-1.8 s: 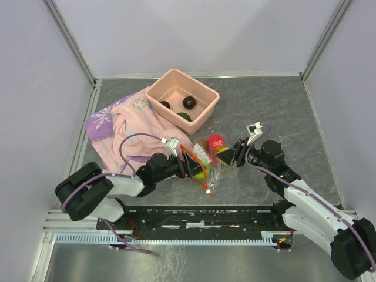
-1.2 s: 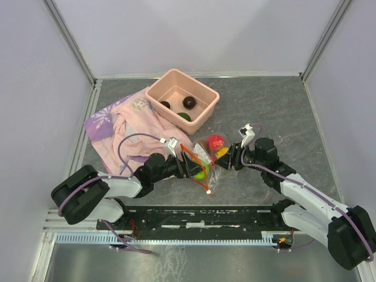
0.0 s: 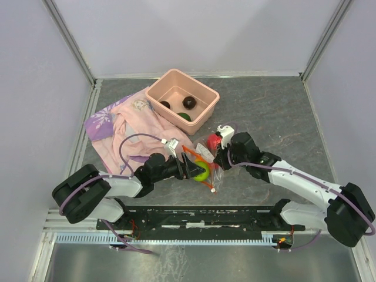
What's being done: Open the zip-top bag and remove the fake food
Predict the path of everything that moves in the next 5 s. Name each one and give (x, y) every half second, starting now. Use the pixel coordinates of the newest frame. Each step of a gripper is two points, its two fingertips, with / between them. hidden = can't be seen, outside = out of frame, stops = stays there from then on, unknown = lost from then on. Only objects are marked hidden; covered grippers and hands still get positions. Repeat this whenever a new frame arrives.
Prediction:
light green fake apple: (200, 171) (197, 170) (193, 167) (191, 146) (188, 121) (187, 100) (194, 107) (198, 112) (196, 113) stops
robot's left gripper: (196, 169)/(204, 170) (192, 168)/(201, 169) (189, 167)/(198, 167) (181, 156)/(188, 156) (179, 118)/(188, 116) (178, 99)/(190, 97) (177, 96)/(192, 93) (166, 86)/(181, 82) (170, 109)/(179, 107) (173, 148)/(178, 150) (185, 166)/(188, 167)

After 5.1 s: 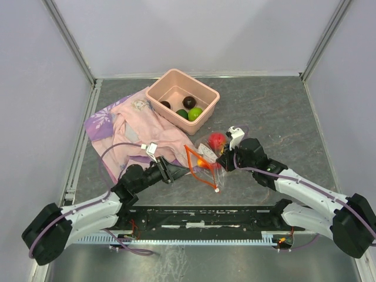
clear zip-top bag with orange zipper: (213, 159) (212, 160) (210, 164) (210, 165) (209, 166) (209, 166) (209, 166) (208, 166) (206, 166) stops
red-orange fake mango: (207, 164) (206, 166) (203, 169) (206, 169) (206, 169) (204, 169) (201, 168) (199, 168) (195, 167) (192, 166) (191, 166)
yellow fake pear: (228, 153) hidden hidden (226, 161) (226, 162) (226, 162) (226, 162) (225, 164) (222, 166) stops
robot's left gripper: (186, 168)/(189, 168) (191, 171)/(195, 171) (191, 171)/(197, 170) (193, 172)/(199, 170) (195, 171)/(201, 170) (194, 172)/(201, 170) (195, 171)/(203, 169) (192, 167)/(202, 164) (189, 166)/(200, 164) stops
robot's right gripper: (217, 160)/(217, 160) (212, 162)/(212, 162) (208, 165)/(208, 165) (211, 164)/(214, 162) (213, 159)/(213, 159) (211, 160)/(211, 160) (209, 162)/(210, 162) (208, 164)/(208, 163) (204, 164)/(205, 164) (202, 165)/(202, 165) (200, 164)/(200, 164)

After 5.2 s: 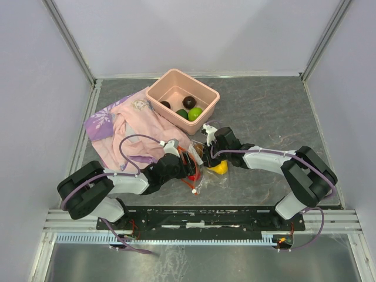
clear zip-top bag with orange zipper: (204, 166) (206, 165) (212, 166) stops
red-orange fake mango: (190, 166) (189, 165) (190, 164) (187, 165) (185, 164) (183, 156) (180, 143) (177, 130) (178, 117) (181, 107) (183, 104)
brown fake kiwi: (199, 150) (200, 151) (207, 152) (210, 153) stops
yellow fake pear: (219, 167) (221, 168) (227, 169) stops
robot's left gripper: (189, 168)/(200, 167) (189, 165)/(199, 163) (187, 164)/(197, 163) (183, 165)/(193, 164) (181, 164)/(191, 163) (181, 155)/(191, 154) (177, 141)/(187, 140) (175, 129)/(184, 127) (175, 118)/(184, 115) (177, 107)/(187, 103) (176, 101)/(187, 96)
robot's right gripper: (200, 164)/(200, 164) (202, 165)/(202, 165) (209, 164)/(209, 164) (213, 162)/(213, 162) (215, 160)/(216, 160) (217, 158)/(217, 158) (218, 157)/(219, 157) (219, 158)/(219, 157) stops

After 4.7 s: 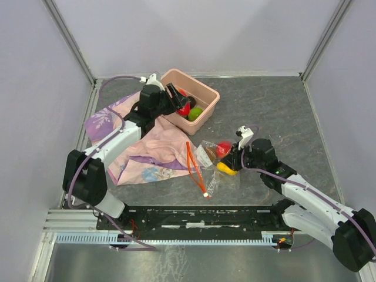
red-orange fake mango: (182, 103) (184, 106) (188, 105) (193, 104) stops
robot's left gripper: (177, 104)/(187, 99) (177, 101)/(188, 96) (172, 96)/(188, 88) (163, 90)/(179, 84) (166, 110)/(178, 109) (167, 147)/(173, 146) (177, 161)/(179, 161) (189, 162)/(190, 162) (195, 163)/(201, 163) (195, 156)/(202, 156) (197, 156)/(205, 155)
robot's right gripper: (221, 159)/(221, 159) (221, 159)/(222, 159) (222, 159)/(223, 159) (223, 159)/(224, 159) (222, 160)/(224, 159) (218, 158)/(222, 156) (210, 145)/(213, 145) (211, 146)/(212, 146) (209, 150)/(210, 150) (215, 148)/(217, 147) (217, 150)/(218, 149)

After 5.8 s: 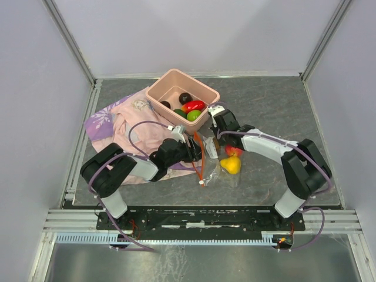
clear zip-top bag with orange zipper: (217, 160) (215, 158) (212, 157) (210, 156) (209, 155) (209, 157) (210, 161) stops
brown fake kiwi: (214, 146) (207, 146) (197, 148) (192, 146) (191, 145) (190, 146) (190, 148) (186, 153) (182, 150) (180, 139) (178, 127)
round red fake apple: (234, 149) (230, 147) (226, 146) (224, 145) (222, 143) (222, 146) (223, 150) hidden hidden hidden hidden
yellow fake pear: (231, 164) (229, 161) (225, 160) (224, 159) (223, 158) (223, 161) (224, 164) stops
robot's left gripper: (200, 152)/(208, 151) (200, 152)/(209, 152) (193, 152)/(205, 152) (187, 148)/(199, 147) (187, 146)/(200, 145) (186, 147)/(197, 146) (187, 148)/(195, 147) (182, 154)/(191, 155) (178, 151)/(185, 152) (176, 139)/(184, 140) (174, 126)/(182, 127)
robot's right gripper: (220, 139)/(221, 139) (213, 141)/(214, 140) (204, 145)/(205, 144) (203, 137)/(204, 136) (199, 138)/(200, 137) (196, 141)/(197, 140) (197, 145)/(198, 144) (203, 148)/(205, 147) (206, 149)/(208, 148) (208, 150)/(210, 149) (209, 151)/(211, 149)

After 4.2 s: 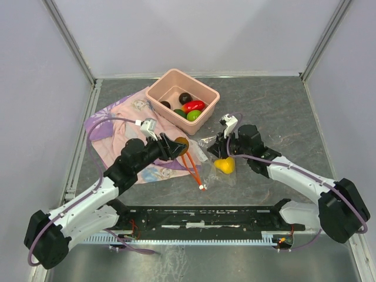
brown fake kiwi: (181, 145) (180, 133) (176, 122) (177, 112) (178, 101) hidden hidden hidden hidden hidden hidden
robot's left gripper: (178, 144)/(185, 145) (176, 131)/(184, 132) (172, 120)/(180, 121) (171, 109)/(179, 108) (173, 100)/(181, 99) (169, 92)/(183, 87) (160, 103)/(173, 100) (166, 134)/(173, 132) (179, 161)/(182, 160) (189, 166)/(192, 165) (192, 166)/(197, 165)
robot's right gripper: (208, 149)/(209, 148) (209, 151)/(211, 149) (209, 151)/(211, 149) (209, 151)/(212, 150) (210, 152)/(212, 150) (210, 152)/(213, 150) (210, 155)/(219, 149) (220, 157)/(230, 155) (227, 162)/(234, 162) (229, 164)/(229, 164) (227, 165)/(232, 163)

